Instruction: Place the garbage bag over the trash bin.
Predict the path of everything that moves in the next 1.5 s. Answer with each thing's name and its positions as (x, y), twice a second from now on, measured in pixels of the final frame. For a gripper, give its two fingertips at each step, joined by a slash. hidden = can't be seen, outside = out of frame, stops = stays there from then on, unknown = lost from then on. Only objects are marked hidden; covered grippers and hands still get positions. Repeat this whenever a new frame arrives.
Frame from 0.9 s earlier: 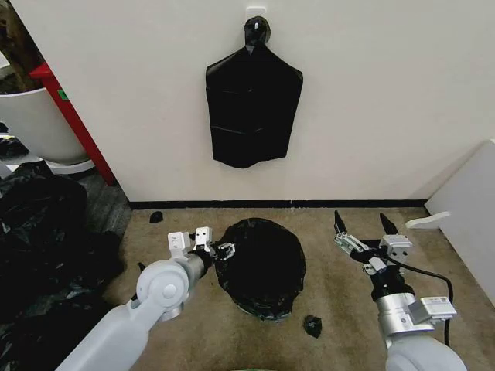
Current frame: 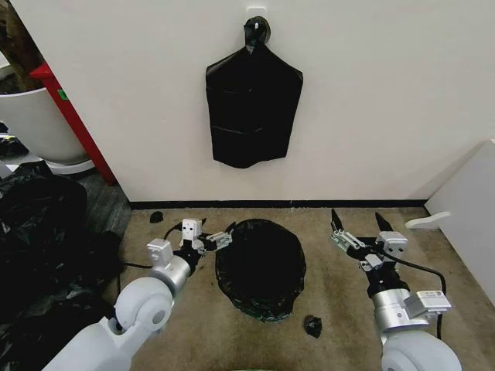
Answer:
robot's left gripper: (205, 221)/(232, 224) (154, 194)/(185, 202) (124, 229)/(160, 236) (118, 240)/(156, 244)
robot's right gripper: (373, 212)/(336, 211) (371, 236)/(334, 234) (373, 245)/(334, 244) (382, 248)/(342, 245)

